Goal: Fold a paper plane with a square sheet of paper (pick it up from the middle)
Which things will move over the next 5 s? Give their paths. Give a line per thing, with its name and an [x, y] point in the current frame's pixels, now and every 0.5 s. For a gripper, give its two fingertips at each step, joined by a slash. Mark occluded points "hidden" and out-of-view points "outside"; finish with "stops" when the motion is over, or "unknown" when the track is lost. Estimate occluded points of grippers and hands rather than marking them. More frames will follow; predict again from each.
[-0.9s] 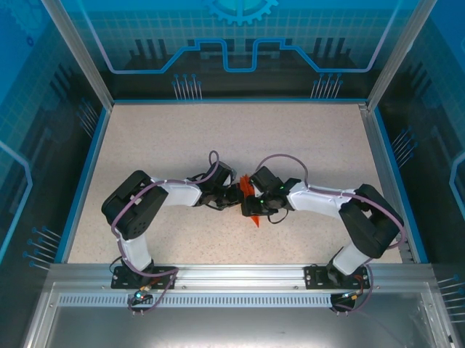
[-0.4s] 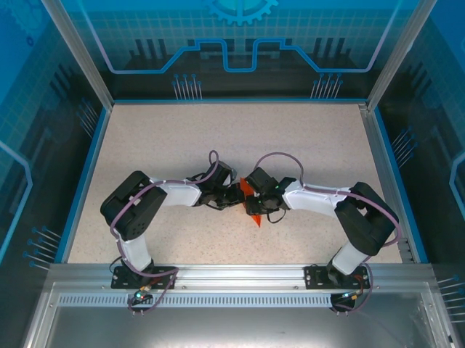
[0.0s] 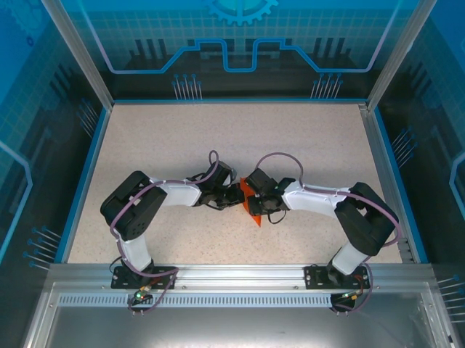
orange paper plane: [251, 201] [251, 201] [250, 201] [251, 199] [250, 197] [249, 191] [245, 167] stops
robot's left gripper: [243, 200]/[244, 200] [243, 200]/[243, 200] [241, 200]/[244, 199] [214, 193]/[226, 187] [197, 200]/[216, 191] [190, 201]/[212, 190] [182, 204]/[205, 193] [181, 204]/[204, 193] [166, 186]/[190, 175] [128, 188]/[152, 176] [133, 180]/[158, 172]
robot's right gripper: [253, 209]/[259, 208] [252, 212]/[258, 210] [253, 207]/[254, 207] [254, 203]/[256, 202] [254, 205]/[257, 205] [254, 202]/[254, 202] [248, 175]/[248, 175] [248, 177]/[250, 176] [246, 147]/[269, 147] [322, 157]/[349, 165] [316, 164]/[342, 168]

